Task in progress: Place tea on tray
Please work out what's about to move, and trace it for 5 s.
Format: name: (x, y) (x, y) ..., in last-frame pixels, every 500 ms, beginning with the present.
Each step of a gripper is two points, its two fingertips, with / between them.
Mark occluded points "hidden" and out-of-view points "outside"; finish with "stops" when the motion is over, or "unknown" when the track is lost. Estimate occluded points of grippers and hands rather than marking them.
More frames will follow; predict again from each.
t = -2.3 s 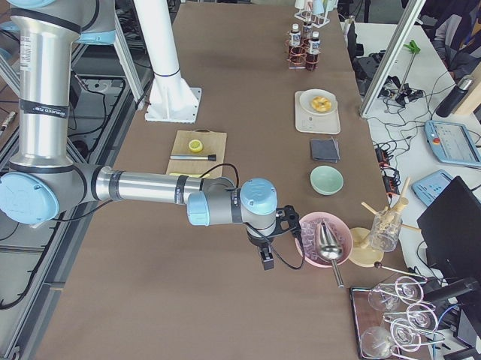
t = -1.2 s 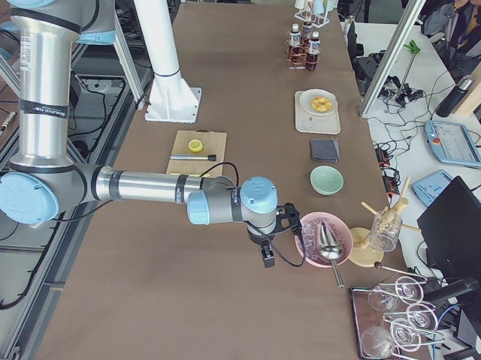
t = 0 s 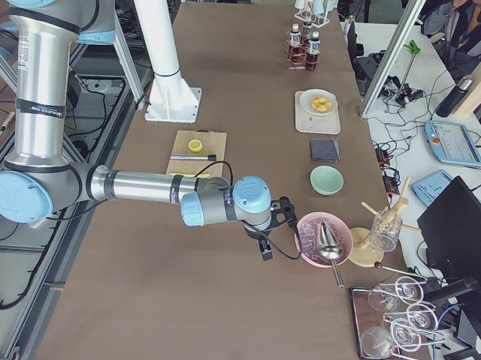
dark tea bottle with white cap: (295, 43) (295, 43) (295, 43) (295, 43) (295, 43) (295, 43) (295, 43) (295, 43) (296, 43) (296, 41) (299, 27)
robot's left gripper: outside (263, 3)/(263, 7) (275, 12)/(275, 17) (287, 16)/(287, 23) (291, 19)/(291, 27) (295, 22)/(295, 30) (297, 24)/(297, 31) (296, 26)/(296, 32) (294, 29)/(294, 33) (295, 27)/(296, 30) (299, 13)/(299, 15)

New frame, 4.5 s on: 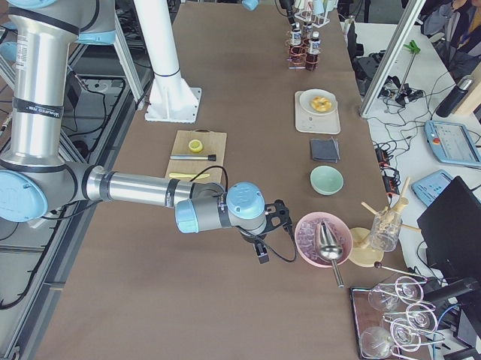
dark tea bottle with white cap: (296, 42) (298, 29) (292, 20) (281, 15) (274, 26) (271, 48) (267, 71) (266, 80) (265, 85) (264, 89) (263, 90)
robot's left gripper: (295, 28)/(295, 31) (298, 14)/(299, 16) outside/(297, 1) outside (277, 6)/(276, 9) (268, 31)/(267, 34) (268, 54)/(267, 58) (266, 69)/(265, 72) (265, 72)/(264, 76) stops

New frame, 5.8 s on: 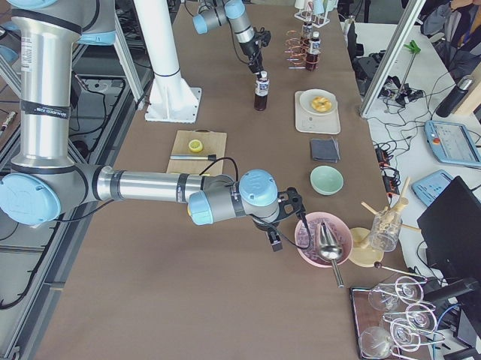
robot's left gripper: (263, 75)/(261, 79) (263, 69)/(260, 76) (272, 49)/(269, 56) (280, 33)/(276, 41) (282, 29)/(278, 36) (284, 17)/(279, 24) (284, 8)/(278, 16) stops
robot's right gripper: (266, 219)/(276, 244) (279, 191)/(289, 215) (282, 149)/(290, 171) (271, 109)/(275, 128) (264, 81)/(266, 98) (256, 65)/(257, 79) (257, 62)/(257, 74) (259, 64)/(259, 74) (263, 70)/(263, 79) stops

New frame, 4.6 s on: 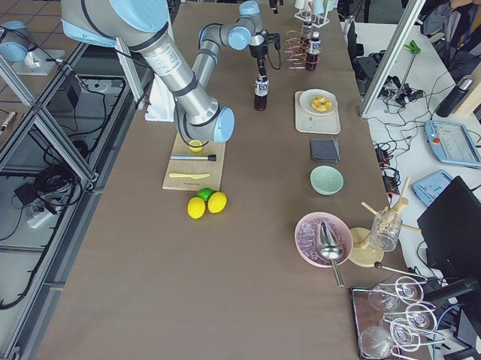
dark tea bottle with white cap: (262, 92) (263, 90) (265, 88) (282, 88) (299, 95) (316, 104) (322, 110) stops
robot's left gripper: (282, 8)/(276, 16) (282, 8)/(276, 16) (281, 8)/(275, 16) (277, 4)/(272, 11) outside outside outside outside outside outside outside
robot's right gripper: (265, 73)/(265, 81) (263, 73)/(264, 80) (268, 72)/(268, 76) (285, 67)/(285, 72) (316, 78)/(317, 83) (330, 86)/(330, 90) (329, 92)/(330, 96) (327, 94)/(328, 99) (326, 81)/(328, 94) (316, 77)/(318, 92) (301, 115)/(306, 132)

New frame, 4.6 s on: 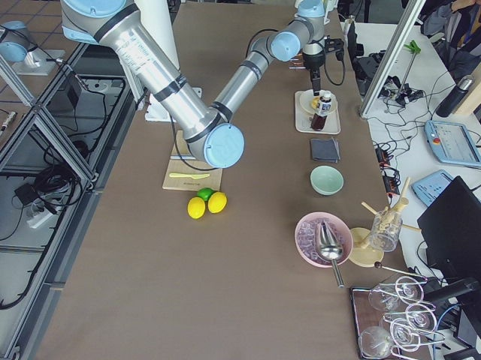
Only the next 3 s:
robot's right gripper: (314, 81)/(316, 96) (299, 125)/(305, 142) (281, 181)/(290, 203) (261, 213)/(268, 237) (257, 216)/(263, 242) (257, 215)/(263, 241) (252, 218)/(258, 244)

